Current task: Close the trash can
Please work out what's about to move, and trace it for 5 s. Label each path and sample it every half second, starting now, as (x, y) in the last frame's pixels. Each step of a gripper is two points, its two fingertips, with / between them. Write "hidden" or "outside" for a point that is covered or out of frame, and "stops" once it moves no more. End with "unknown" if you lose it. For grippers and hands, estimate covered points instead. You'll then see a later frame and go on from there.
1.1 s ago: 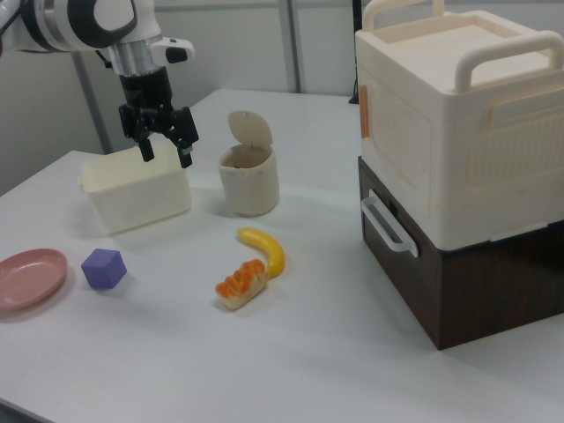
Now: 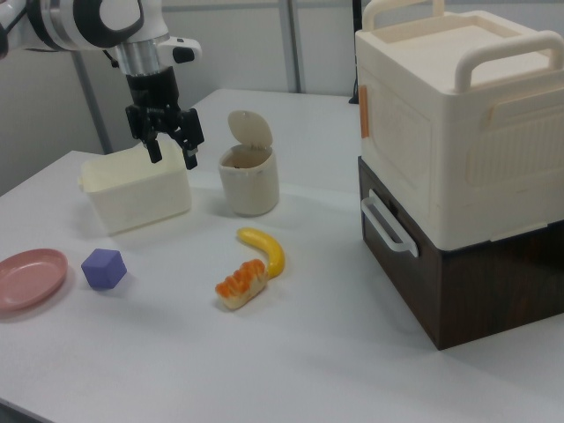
gripper: (194, 167)/(162, 161) (183, 153)/(182, 153) (234, 94)/(234, 94) (260, 99)/(260, 99) (250, 115)/(250, 115) (249, 93)/(249, 93) (249, 107)/(248, 107) (245, 105)/(245, 105) (253, 124)/(253, 124) (256, 153)/(255, 153) (251, 157)/(250, 157)

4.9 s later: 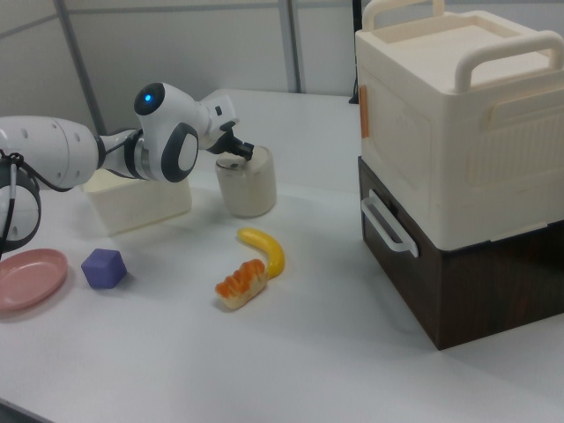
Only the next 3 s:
gripper: (252, 156)/(252, 156) (249, 157)/(249, 157) (240, 158)/(240, 158) (235, 158)/(235, 158) (228, 165)/(228, 165) (228, 164)/(228, 164) (210, 142)/(206, 141)

